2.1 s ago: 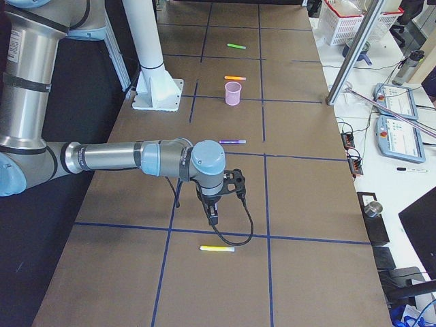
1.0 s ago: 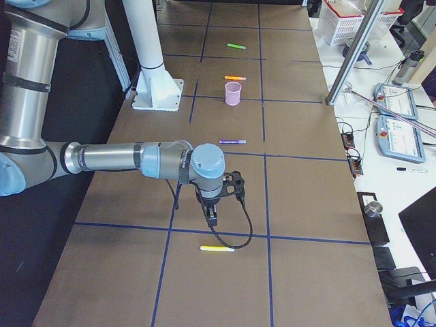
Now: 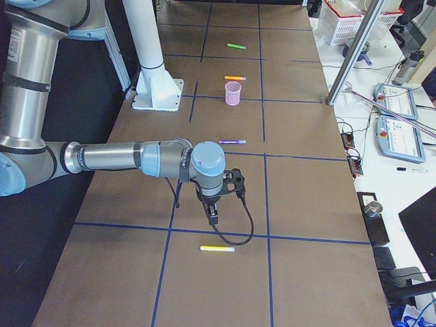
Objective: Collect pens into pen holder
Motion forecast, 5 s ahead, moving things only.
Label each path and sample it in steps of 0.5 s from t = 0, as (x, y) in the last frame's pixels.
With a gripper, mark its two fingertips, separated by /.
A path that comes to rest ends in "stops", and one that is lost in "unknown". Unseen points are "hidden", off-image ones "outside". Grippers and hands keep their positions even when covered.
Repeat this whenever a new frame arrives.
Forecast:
robot's left gripper: outside/(233, 3) (240, 13)/(235, 17) (244, 28)/(239, 33) (242, 40)/(237, 45) (240, 43)/(237, 48) (240, 45)/(236, 49) (239, 45)/(236, 49) (239, 46)/(236, 50) (238, 46)/(236, 50) (237, 48)/(237, 49) (240, 48)/(239, 49)

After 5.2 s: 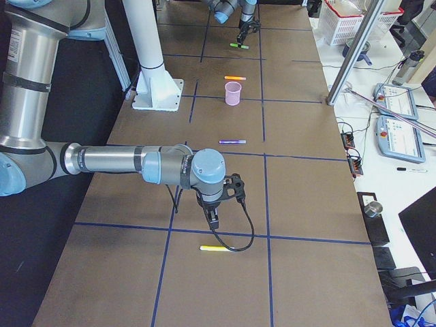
green pen: (239, 46) (242, 54) (239, 65) (240, 68) (240, 73) (235, 87) (233, 91) stops
robot's left gripper: (243, 48)/(242, 49) (244, 54)/(243, 55) (241, 66)/(240, 67) (239, 72)/(238, 74) (242, 73)/(241, 74) (239, 77)/(238, 79) (238, 74)/(234, 80) (238, 73)/(233, 79) (241, 62)/(236, 70) (238, 52)/(233, 61) (238, 49)/(233, 58)
robot's right gripper: (208, 199)/(213, 223) (208, 197)/(214, 221) (209, 198)/(215, 221) (209, 198)/(214, 221) (209, 198)/(214, 222) (208, 199)/(214, 223) (210, 206)/(216, 229) (224, 219)/(227, 242) (228, 226)/(229, 249) (224, 233)/(225, 256) (221, 236)/(221, 257)

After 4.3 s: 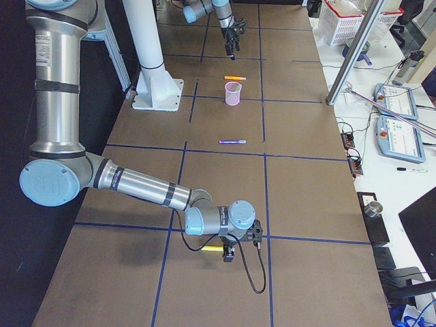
yellow pen: (217, 249) (217, 249) (217, 249) (218, 248) (220, 243) (224, 234) (237, 203) (244, 150) (250, 99) (245, 91) (239, 82)
robot's left gripper: (239, 53)/(234, 62) (238, 51)/(233, 60) (238, 46)/(233, 55) (238, 44)/(233, 54) (238, 44)/(233, 53) (237, 42)/(232, 52) (237, 41)/(231, 50) (235, 42)/(230, 51) stops
robot's right gripper: (225, 232)/(226, 255) (222, 235)/(222, 256) (220, 239)/(219, 255) (218, 243)/(218, 252) (218, 246)/(217, 251) (225, 233)/(225, 237) (242, 193)/(242, 196) (250, 144)/(250, 148) (252, 101)/(252, 104) (246, 79)/(246, 82) (238, 73)/(238, 76)

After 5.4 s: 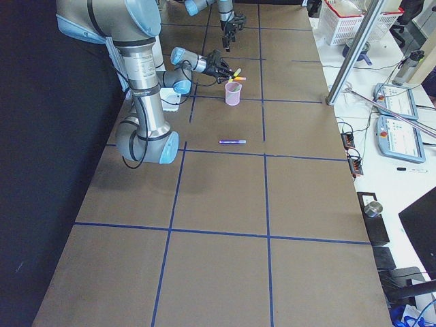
yellow pen: (234, 76) (234, 84) (234, 91) (234, 92) (234, 92) hidden hidden hidden hidden hidden hidden
robot's left gripper: (233, 44)/(228, 53) (233, 44)/(228, 53) (233, 44)/(228, 53) (233, 45)/(228, 54) (231, 52)/(227, 61) (233, 62)/(231, 70) (235, 67)/(233, 75) (237, 71)/(235, 78) (237, 74)/(235, 80) (238, 77)/(236, 83) (238, 79)/(237, 82)
robot's right gripper: (235, 74)/(235, 77) (237, 77)/(237, 80) (237, 77)/(237, 82) (237, 70)/(236, 84) (237, 67)/(236, 82) (238, 76)/(237, 91) (243, 89)/(243, 104) (243, 104)/(245, 118) (241, 112)/(243, 127) (237, 119)/(240, 134) (237, 120)/(240, 135)

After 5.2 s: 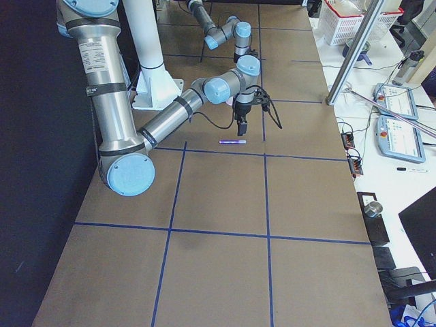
robot's left gripper: (237, 80)/(237, 82) (239, 79)/(239, 80) (244, 67)/(244, 68) (241, 67)/(241, 68) (241, 69)/(240, 70) (240, 73)/(240, 74) (240, 74)/(239, 76) (238, 71)/(237, 75) (239, 64)/(235, 68) (245, 60)/(241, 66) (245, 43)/(240, 51)
robot's right gripper: (237, 120)/(240, 135) (237, 121)/(240, 136) (238, 122)/(241, 137) (238, 122)/(241, 137) (238, 121)/(241, 136) (238, 121)/(241, 136) (238, 121)/(241, 136) (238, 122)/(241, 137) (239, 125)/(242, 140) (237, 128)/(238, 141) (239, 131)/(239, 144)

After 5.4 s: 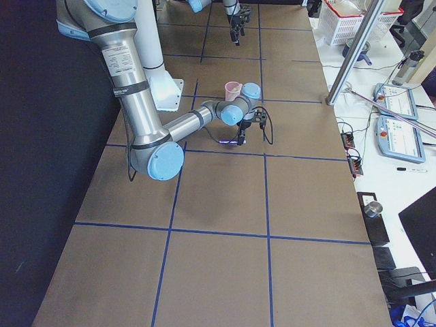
purple pen: (232, 142) (232, 142) (232, 142) (232, 142) (232, 141) (232, 139) (232, 126) (234, 103) (237, 78) stops
robot's right gripper: (240, 133)/(239, 145) (240, 136)/(239, 145) (238, 138)/(237, 146) (237, 137)/(236, 145) (236, 138)/(235, 145) (235, 140)/(235, 142) (235, 125)/(235, 128) (237, 93)/(236, 96) (240, 78)/(240, 81) (238, 74)/(237, 77) (238, 75)/(238, 77)

